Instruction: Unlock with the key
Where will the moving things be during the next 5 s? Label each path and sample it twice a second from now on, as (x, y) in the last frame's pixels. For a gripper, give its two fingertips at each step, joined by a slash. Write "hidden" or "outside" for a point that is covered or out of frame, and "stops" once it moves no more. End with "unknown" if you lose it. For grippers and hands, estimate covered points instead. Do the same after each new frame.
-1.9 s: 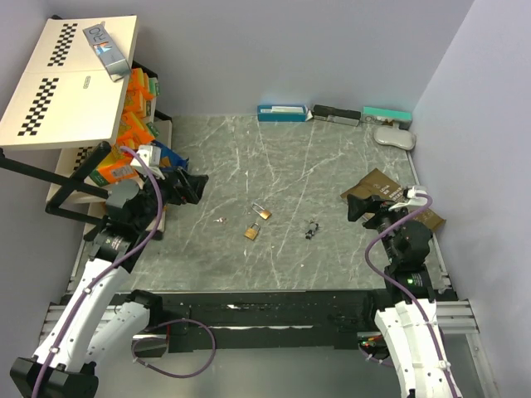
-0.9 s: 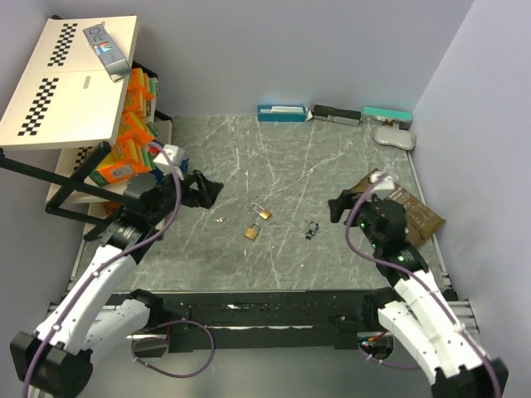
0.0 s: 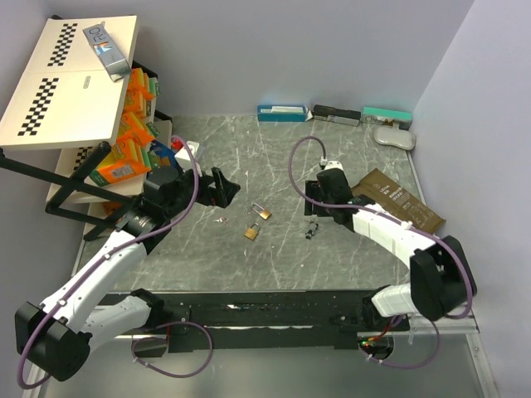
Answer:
key with dark figurine keychain: (312, 229) (312, 229) (312, 229) (312, 229) (313, 229) (306, 215) (298, 210) (290, 219) (289, 227) stops
robot's left gripper: (214, 178)/(239, 186) (216, 180)/(240, 187) (218, 180)/(242, 188) (219, 181)/(243, 189) (220, 182)/(244, 190) (228, 186)/(249, 196) (235, 188)/(252, 202) (263, 211)/(269, 231) (282, 220)/(285, 236) (286, 224)/(287, 230) (286, 227)/(286, 227)
robot's right gripper: (306, 208)/(325, 207) (307, 216)/(321, 216) (308, 217)/(317, 217) (313, 218)/(314, 218) (313, 216)/(313, 216) (310, 208)/(310, 208) (299, 199)/(299, 199) (289, 207)/(289, 207) (288, 217)/(288, 217) stops

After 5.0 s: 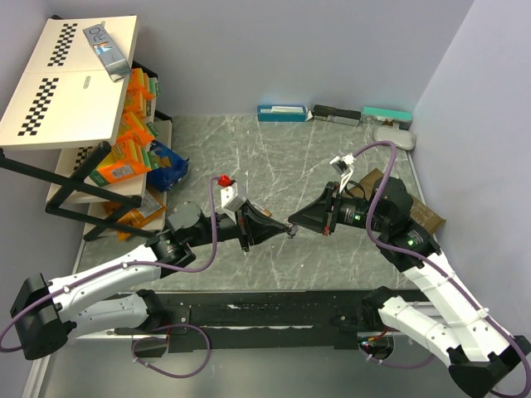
key with dark figurine keychain: (291, 229) (290, 230) (292, 229) (294, 229) (294, 229) (292, 230) (288, 235) (284, 242) (281, 244) (281, 242) (280, 247)
robot's left gripper: (286, 227)/(286, 227) (281, 222)/(286, 240) (285, 219)/(290, 237) (289, 223)/(290, 229) (285, 231)/(285, 231) (283, 233)/(283, 234) (278, 240)/(278, 240) (272, 236)/(272, 236) stops
robot's right gripper: (289, 217)/(289, 217) (289, 218)/(289, 218) (289, 218)/(289, 218) (290, 218)/(290, 218) (291, 216)/(291, 216) (291, 218)/(291, 218) (288, 228)/(288, 228) (285, 233)/(285, 233) (281, 236)/(281, 236) (282, 232)/(282, 232) (281, 237)/(282, 234)

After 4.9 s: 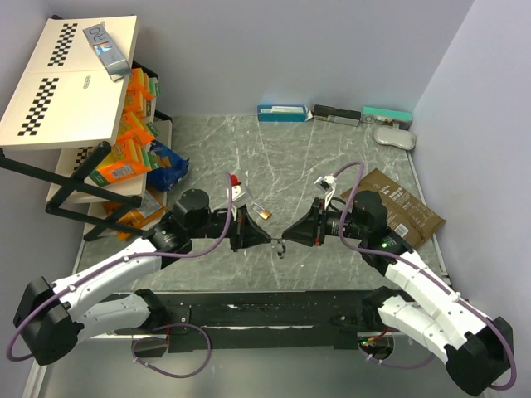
key with dark figurine keychain: (280, 246) (280, 250) (278, 252) (278, 253) (275, 255) (273, 253) (276, 248) (281, 238) (281, 234) hidden hidden
robot's left gripper: (270, 239)/(270, 239) (272, 240)/(272, 240) (273, 243)/(273, 243) (273, 246)/(273, 246) (273, 246)/(273, 246) (273, 242)/(273, 242) (270, 233)/(276, 246) (266, 218)/(282, 221) (265, 223)/(282, 220) (272, 221)/(289, 217) (280, 217)/(289, 215)
robot's right gripper: (282, 234)/(283, 232) (278, 247)/(282, 241) (281, 247)/(284, 239) (278, 251)/(281, 244) (277, 250)/(278, 248) (275, 248)/(275, 248) (277, 243)/(277, 243) (282, 235)/(282, 235) (284, 225)/(284, 225) stops

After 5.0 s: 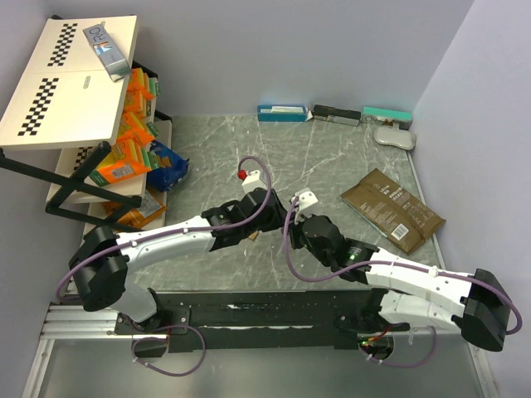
key with dark figurine keychain: hidden (285, 230) (283, 231) (272, 228) (267, 235) (267, 244) (265, 247) (265, 248) (279, 237) (296, 233) (306, 234)
robot's left gripper: (280, 217)/(289, 215) (285, 217)/(286, 216) (284, 216)/(284, 216) (271, 213)/(271, 213) (265, 220)/(265, 220) (268, 231)/(268, 231) (268, 232)/(268, 232) (267, 231)/(268, 231) (258, 212)/(269, 226) (249, 214)/(270, 210) (253, 216)/(276, 209)
robot's right gripper: (286, 224)/(286, 224) (287, 225)/(287, 225) (286, 226)/(290, 224) (279, 230)/(294, 220) (279, 239)/(284, 228) (268, 242)/(271, 232) (263, 242)/(264, 237) (262, 238)/(262, 238) (273, 223)/(273, 223) (302, 220)/(302, 220) (309, 228)/(309, 228)

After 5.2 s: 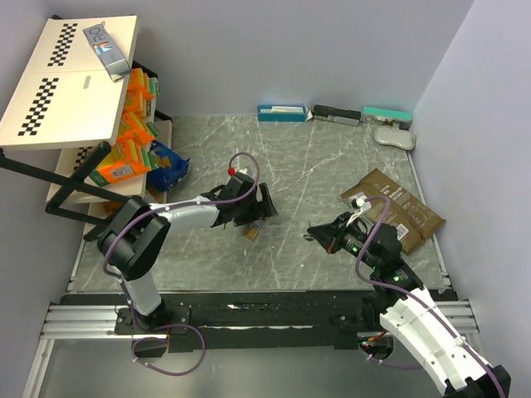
key with dark figurine keychain: (309, 235) (310, 239) (310, 242) (309, 243) (311, 240) (311, 240) (307, 244) (304, 245) (282, 238) (260, 222) (266, 211)
long-shackle brass padlock: (262, 211) (262, 211) (263, 211) hidden hidden hidden hidden (273, 205) (267, 190) (264, 179) (266, 182)
robot's left gripper: (252, 220)/(276, 213) (257, 215)/(281, 208) (263, 207)/(287, 203) (258, 211)/(284, 214) (261, 210)/(280, 216) (265, 212)/(278, 217) (271, 213)/(274, 214) (268, 211)/(273, 211) (260, 192)/(265, 192) stops
robot's right gripper: (309, 228)/(309, 228) (310, 231)/(310, 231) (311, 233)/(311, 233) (311, 233)/(311, 233) (311, 233)/(311, 233) (311, 234)/(311, 234) (311, 234)/(311, 234) (307, 237)/(307, 237) (275, 239)/(275, 239) (264, 213)/(264, 213) (265, 206)/(265, 206)

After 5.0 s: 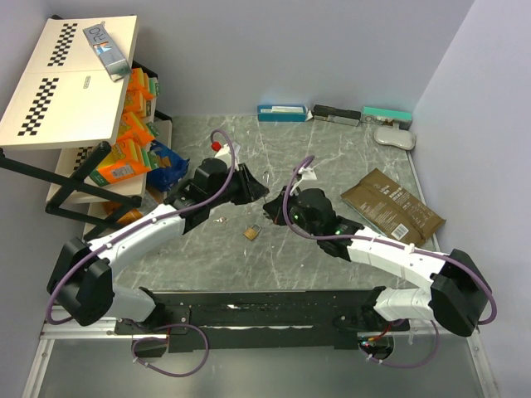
key with dark figurine keychain: (266, 211) (265, 209) (264, 206) (264, 203) (264, 202) (262, 201) (266, 199) (271, 198) (272, 198) stops
long-shackle brass padlock: (266, 182) (267, 179) (266, 176) (265, 173) (266, 172) (268, 170) (270, 169) (272, 168) (274, 167) (276, 166) (279, 164)
robot's left gripper: (262, 191)/(267, 190) (263, 189)/(268, 188) (263, 186)/(268, 185) (262, 182)/(267, 182) (263, 182)/(268, 181) (265, 181)/(270, 180) (267, 180)/(272, 179) (272, 178)/(277, 178) (272, 180)/(277, 179) (272, 180)/(278, 180) (278, 177)/(284, 176)
robot's right gripper: (265, 206)/(265, 206) (265, 203)/(265, 203) (264, 199)/(264, 199) (264, 195)/(264, 195) (265, 194)/(265, 194) (266, 192)/(266, 192) (268, 190)/(268, 190) (274, 188)/(274, 188) (274, 190)/(274, 190) (273, 189)/(273, 189) (279, 185)/(279, 185)

